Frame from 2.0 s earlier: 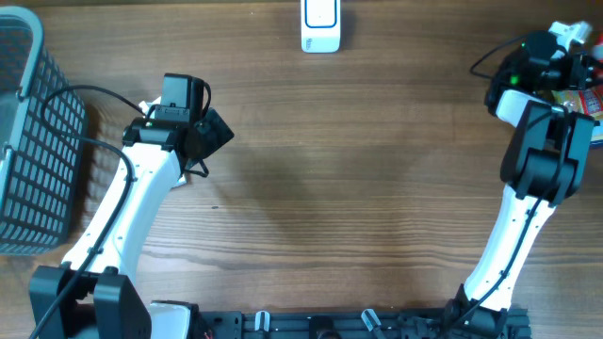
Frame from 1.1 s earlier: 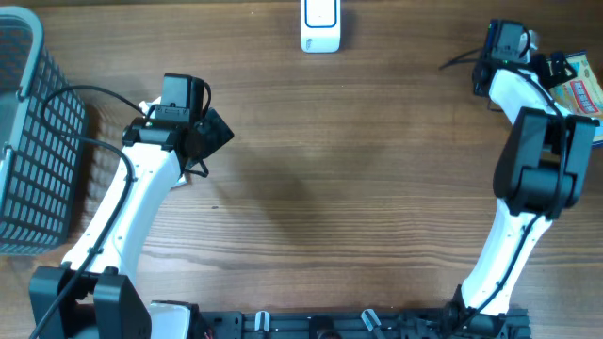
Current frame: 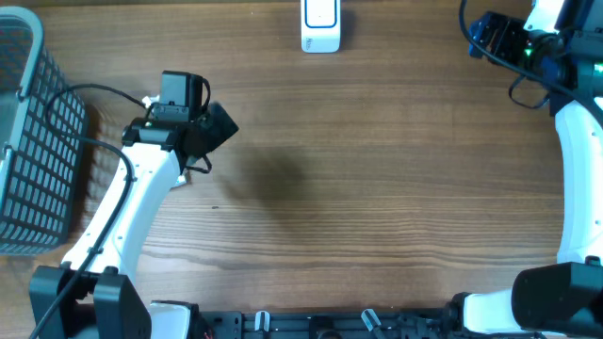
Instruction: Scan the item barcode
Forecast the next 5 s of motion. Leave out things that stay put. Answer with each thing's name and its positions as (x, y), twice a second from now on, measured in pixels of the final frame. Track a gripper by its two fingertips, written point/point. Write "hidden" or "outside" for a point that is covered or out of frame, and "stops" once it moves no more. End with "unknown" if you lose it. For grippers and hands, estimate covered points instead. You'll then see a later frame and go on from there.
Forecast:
orange tissue pack: hidden hidden hidden hidden (187, 137) (207, 138) (248, 144) (274, 155) (290, 162) stops
robot's left gripper: (187, 154)/(223, 125) (159, 153)/(195, 123) (172, 143)/(199, 110) (168, 139)/(187, 113) (172, 137)/(189, 112) (192, 129)/(210, 114) (257, 142)/(279, 138) (295, 140)/(323, 145) (268, 143)/(268, 143) (294, 164)/(294, 164) (299, 164)/(299, 164)

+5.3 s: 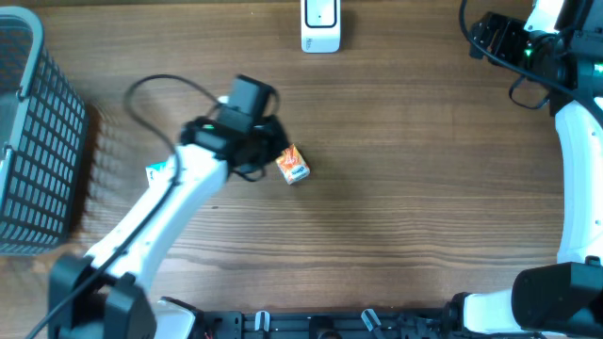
orange tissue pack: (292, 164) (291, 164) (291, 164) (291, 164) (291, 164) (291, 164) (291, 164) (295, 162) (321, 148) (346, 134) (345, 131)
robot's left gripper: (278, 147)/(278, 147) (176, 146)/(203, 119) (156, 156)/(191, 119) stops
robot's right gripper: (472, 29)/(520, 40) (471, 30)/(519, 42) (430, 55)/(466, 79) (309, 143)/(342, 144) (300, 148)/(330, 149) (284, 161)/(305, 162) (292, 163)/(301, 163) (297, 164)/(297, 164) (338, 129)/(338, 129) (352, 135)/(352, 135) (352, 131)/(351, 131)

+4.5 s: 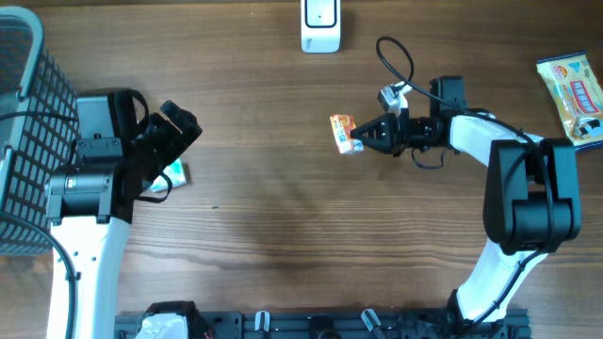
orange tissue pack: (346, 134) (345, 131) (342, 111) (329, 99) (326, 99) hidden (341, 4) (335, 8) (471, 20) (588, 92) (585, 100)
robot's right gripper: (352, 135)/(352, 135) (352, 131)/(351, 131) (347, 113)/(347, 113) (329, 114)/(329, 114) (338, 103)/(339, 104) (371, 53)/(372, 53) outside (324, 19)/(325, 19) (477, 14)/(478, 13) (586, 76)/outside (577, 78)/(600, 79)

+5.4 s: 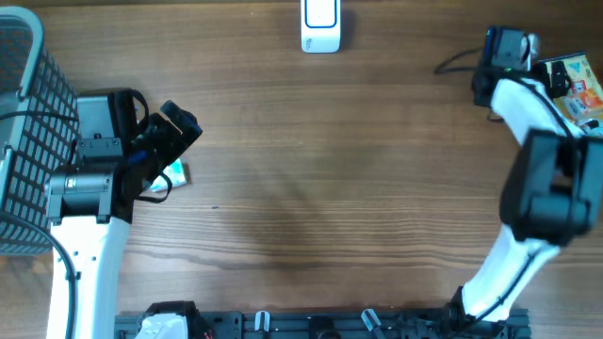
teal tissue pack: (168, 175) (168, 175) (168, 175) (168, 175) (167, 175) (163, 176) (174, 175) (236, 176) (273, 183) (280, 186) (279, 185)
robot's left gripper: (156, 156)/(191, 120) (156, 156)/(191, 119) (156, 156)/(191, 120) (141, 156)/(177, 118) (131, 181)/(164, 145) (153, 171)/(186, 143) (158, 173)/(190, 149) (220, 169)/(248, 152) (265, 150)/(298, 135) (219, 169)/(259, 146) (271, 195)/(284, 186)
robot's right gripper: (519, 93)/(566, 82) (414, 99)/(448, 114) (357, 121)/(387, 141) (369, 112)/(402, 135) (372, 105)/(405, 128) stops

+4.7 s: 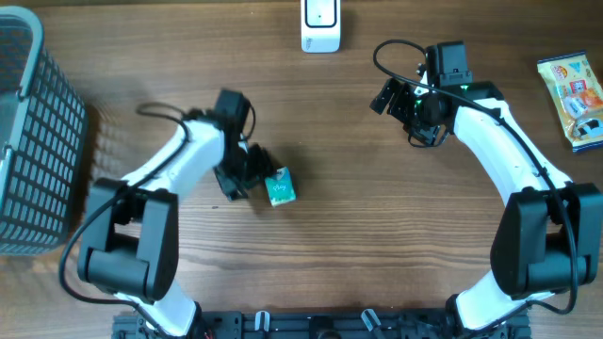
teal tissue pack: (280, 186) (278, 184) (274, 176) (269, 165) (268, 166) (268, 166) (268, 166) (268, 165) (268, 165) (269, 164) (277, 158)
robot's left gripper: (249, 194)/(274, 179) (280, 190)/(280, 190) (253, 145)/(253, 145) (270, 160)/(274, 159) (257, 169)/(298, 163) (157, 146)/(201, 108) (44, 211)/(70, 148) (28, 237)/(47, 170) stops
robot's right gripper: (372, 105)/(405, 127) (372, 105)/(405, 127) (372, 105)/(405, 127) (372, 105)/(405, 127) (372, 105)/(405, 127) (368, 102)/(396, 130) (259, 164)/(300, 150) (222, 167)/(266, 151) (235, 180)/(260, 161) (246, 179)/(259, 168) (255, 169)/(265, 161)

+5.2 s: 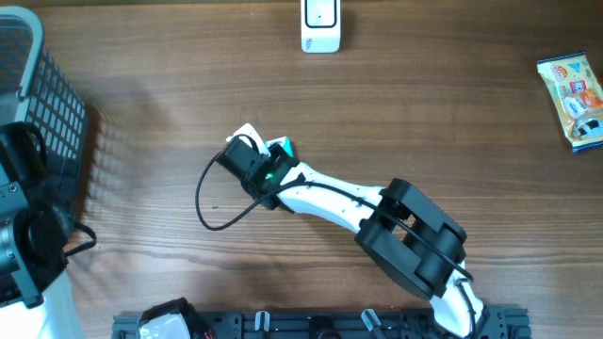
teal tissue pack: (281, 155) (280, 155) (283, 155) hidden hidden (272, 174) (281, 192) (287, 192) stops
robot's right gripper: (259, 167)/(275, 155) (264, 160)/(278, 149) (262, 164)/(274, 153) (275, 156)/(276, 154) (257, 152)/(258, 151) (271, 169)/(271, 169) (294, 181)/(300, 186) (334, 152)/(349, 153) (281, 178)/(305, 163) (283, 186)/(303, 176) (291, 190)/(302, 184)

